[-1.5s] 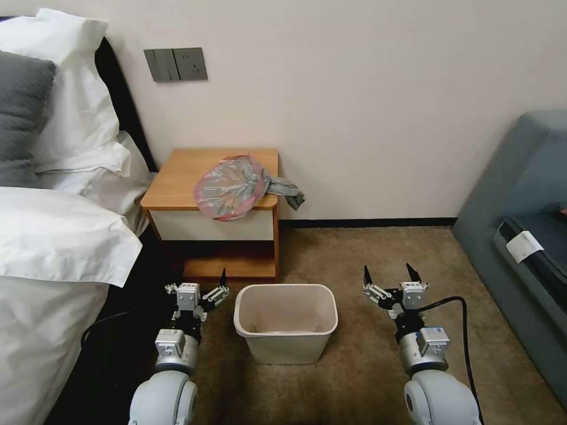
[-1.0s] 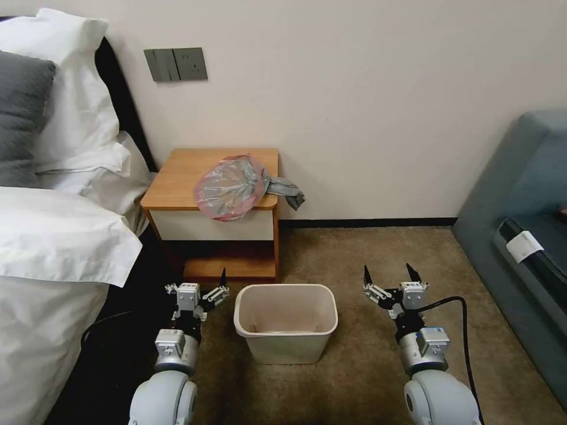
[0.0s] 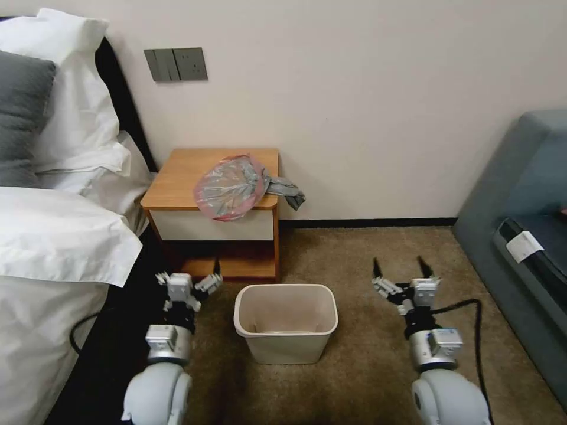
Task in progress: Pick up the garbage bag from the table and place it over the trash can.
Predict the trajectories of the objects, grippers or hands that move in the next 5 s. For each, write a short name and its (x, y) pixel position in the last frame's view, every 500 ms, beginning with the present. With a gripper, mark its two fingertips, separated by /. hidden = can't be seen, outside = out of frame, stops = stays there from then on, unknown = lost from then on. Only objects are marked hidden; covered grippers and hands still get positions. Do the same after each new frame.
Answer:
robot's left gripper: (173, 252)/(216, 252) (104, 190)/(164, 189) (93, 183)/(158, 185) (94, 191)/(158, 192) (97, 194)/(160, 195) (103, 198)/(164, 198) (110, 202)/(168, 202) (116, 209)/(173, 209) (116, 212)/(173, 212) (110, 211)/(168, 211) (110, 211)/(168, 211)
robot's right gripper: (421, 258)/(378, 259) (495, 228)/(435, 226) outside/(491, 210) (540, 198)/(463, 206) (462, 167)/(412, 189) (409, 134)/(380, 159) (325, 149)/(309, 174) (308, 160)/(292, 182) (299, 164)/(283, 185) (292, 170)/(277, 190) (296, 174)/(281, 194)

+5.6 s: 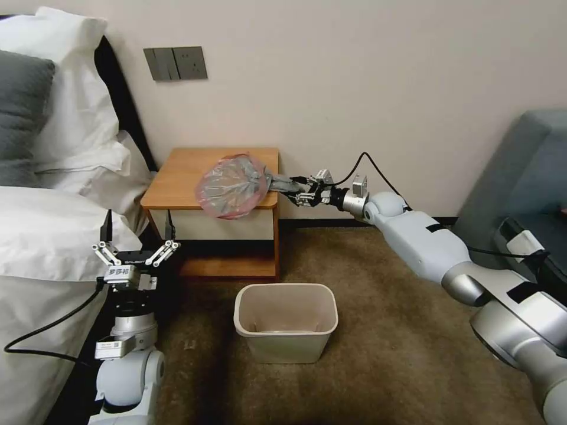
gray garbage bag with red rim: (244, 186) (241, 191) (248, 219) (260, 262) (262, 271) (250, 272) (252, 308) (254, 311) (254, 317) (248, 313) (250, 311)
robot's left gripper: (109, 211)/(167, 211) (109, 212)/(167, 211) (93, 208)/(152, 205) (93, 205)/(152, 202) (100, 208)/(158, 205) stops
robot's right gripper: (292, 178)/(282, 191) (284, 184)/(283, 186) (295, 200)/(295, 200) (304, 233)/(304, 233) (299, 235)/(299, 235) (290, 238)/(290, 238) (298, 275)/(297, 275) (304, 282)/(303, 282) (316, 284)/(305, 295) (329, 276)/(303, 301) (371, 226)/(334, 250)

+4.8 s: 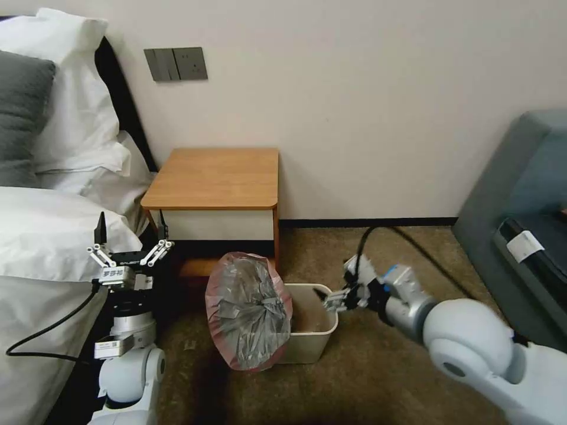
robot's left gripper: (102, 214)/(159, 211) (115, 198)/(174, 199) (153, 240)/(203, 235) (186, 276)/(229, 273) (210, 281)/(251, 288) (215, 298)/(253, 303) (218, 303)/(254, 305) (216, 309)/(251, 309) (224, 311)/(256, 309) (220, 313)/(251, 311) (232, 313)/(245, 312)
robot's right gripper: (347, 258)/(316, 284) (411, 201)/(366, 216) (439, 207)/(391, 212) (440, 209)/(392, 211) (433, 211)/(386, 212) (432, 212)/(385, 212) (430, 212)/(384, 212) (428, 214)/(382, 213) stops

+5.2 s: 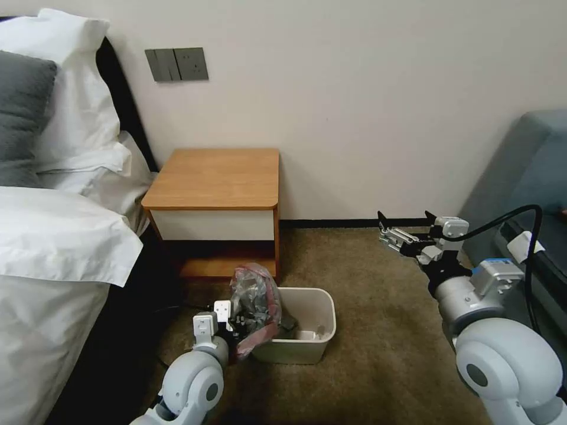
gray garbage bag with red rim: (259, 311) (251, 291) (244, 272) (244, 270) stops
beige trash can: (284, 325) (279, 297) (274, 274) stops
robot's left gripper: (238, 313)/(243, 313) (234, 293)/(236, 293) (224, 264)/(227, 263) (225, 260)/(227, 260) (227, 259)/(230, 259) (227, 257)/(230, 257) (226, 256)/(228, 256) (227, 257)/(229, 257) (225, 256)/(228, 256) stops
robot's right gripper: (427, 214)/(381, 213) (431, 211)/(382, 211) (393, 206)/(351, 208) (326, 231)/(291, 247) (307, 264)/(276, 284) (296, 259)/(267, 275) (283, 266)/(253, 279) (280, 255)/(249, 267) (281, 255)/(252, 266) (274, 257)/(261, 261) (271, 254)/(271, 255)

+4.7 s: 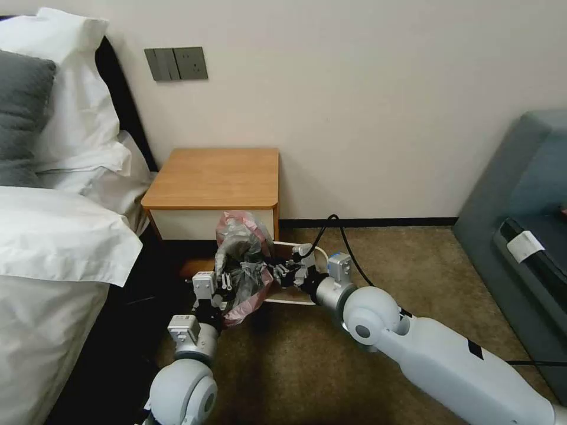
gray garbage bag with red rim: (246, 267) (246, 268) (250, 268) (257, 267) (261, 264) (261, 264) (259, 263) (259, 268) (260, 273) stops
beige trash can: (275, 272) (272, 271) (270, 270) (267, 269) (264, 269) stops
robot's left gripper: (225, 256)/(227, 256) (220, 255)/(222, 254) (217, 253)/(219, 253) (216, 252)/(218, 251) (214, 250)/(217, 249) (212, 249)/(214, 249) (210, 248)/(213, 247) (208, 247)/(211, 246) (208, 246)/(210, 246) stops
robot's right gripper: (271, 258)/(265, 260) (274, 251)/(274, 251) (294, 256)/(294, 256) (312, 250)/(312, 250) (324, 245)/(323, 245) (324, 243)/(324, 243) (320, 255)/(320, 255) (324, 264)/(323, 264) (324, 275)/(324, 275) (324, 283)/(324, 283) (320, 287)/(319, 287)

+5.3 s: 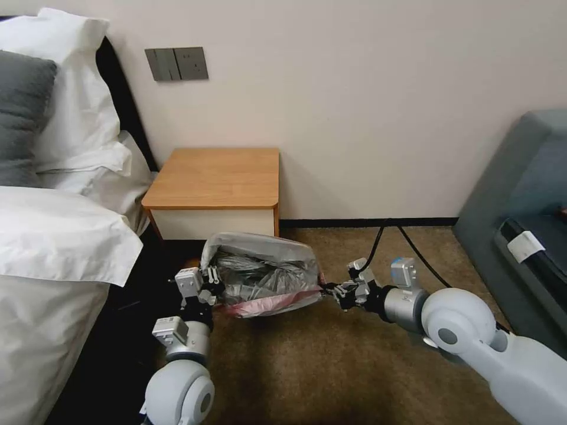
gray garbage bag with red rim: (260, 274) (268, 280) (268, 280) (266, 279) (266, 279) (267, 282) (268, 283) (269, 282) (269, 280) (265, 280) (262, 277)
beige trash can: (260, 269) (266, 274) (266, 275) (266, 275) (267, 277) (267, 281) (268, 283) (269, 282) (269, 280) (265, 278) (262, 274)
robot's left gripper: (210, 249)/(213, 249) (216, 257)/(218, 256) (218, 259)/(220, 258) (218, 259)/(220, 258) (219, 261)/(222, 260) (220, 265)/(223, 263) (223, 269)/(226, 268) (222, 268)/(224, 267) (222, 272)/(224, 270) (221, 272)/(223, 271) (217, 269)/(219, 268)
robot's right gripper: (321, 286)/(321, 286) (332, 299)/(332, 299) (324, 299)/(324, 299) (320, 296)/(320, 296) (317, 292)/(317, 292) (312, 292)/(312, 292) (307, 289)/(306, 289) (312, 282)/(312, 283) stops

